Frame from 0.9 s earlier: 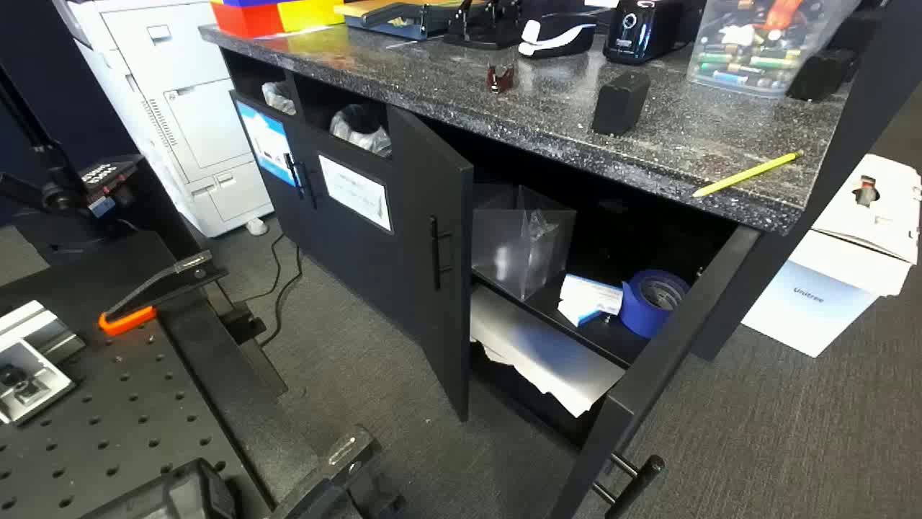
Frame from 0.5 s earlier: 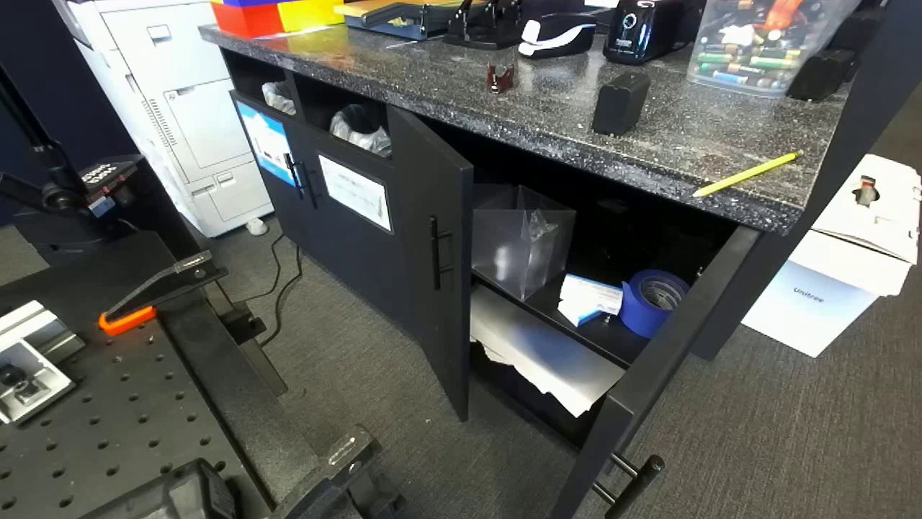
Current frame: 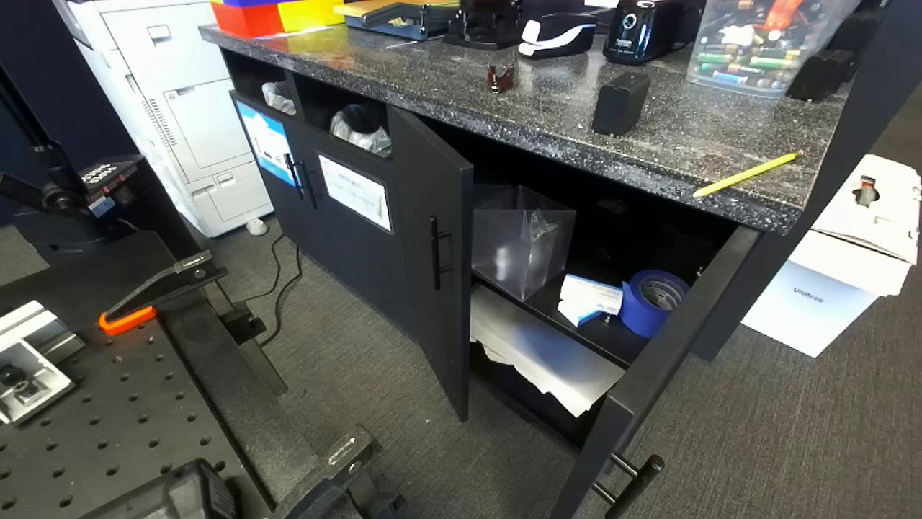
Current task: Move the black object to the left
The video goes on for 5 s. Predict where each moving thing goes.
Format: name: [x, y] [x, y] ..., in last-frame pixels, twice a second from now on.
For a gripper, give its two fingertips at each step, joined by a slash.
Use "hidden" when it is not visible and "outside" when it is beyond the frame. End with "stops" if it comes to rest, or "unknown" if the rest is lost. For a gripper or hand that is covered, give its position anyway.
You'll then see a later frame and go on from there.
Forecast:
black block: [621, 102] [621, 102] [621, 102] [621, 102] [621, 102] [617, 96] [583, 67] [525, 43] [490, 53] [456, 62] [435, 68]
black robot gripper: outside [582, 40]/[700, 69] [603, 67]/[701, 93] [599, 73]/[674, 93] [597, 89]/[657, 106] [601, 88]/[642, 101] [567, 60]/[602, 69] [510, 34]/[543, 42] [474, 39]/[510, 48] [439, 44]/[476, 54] [418, 48]/[455, 58]

